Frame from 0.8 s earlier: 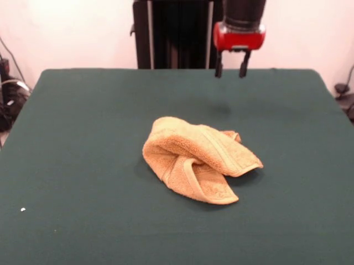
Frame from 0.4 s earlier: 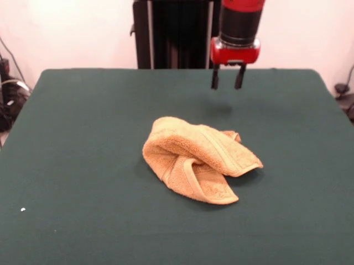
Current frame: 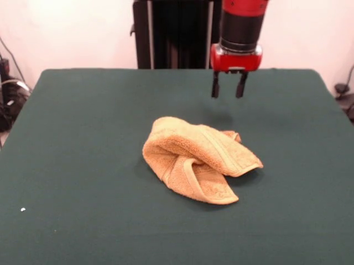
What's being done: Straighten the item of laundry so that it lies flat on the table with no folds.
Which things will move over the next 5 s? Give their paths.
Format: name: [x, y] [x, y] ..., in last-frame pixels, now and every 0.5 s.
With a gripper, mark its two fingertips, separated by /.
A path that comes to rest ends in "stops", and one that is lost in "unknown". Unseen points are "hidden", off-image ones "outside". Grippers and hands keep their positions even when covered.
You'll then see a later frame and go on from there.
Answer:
orange towel: [197, 160] [197, 160] [197, 160] [197, 160] [197, 160] [197, 160] [191, 158] stops
gripper: [235, 105]/[217, 105] [241, 110]/[222, 110] [247, 109]/[226, 109] [259, 133]/[236, 133] [270, 157]/[248, 158] [260, 166]/[239, 168] [236, 164]/[216, 165] [237, 167]/[218, 168] [237, 172]/[218, 174] [236, 171]/[217, 173] [227, 169]/[225, 169]

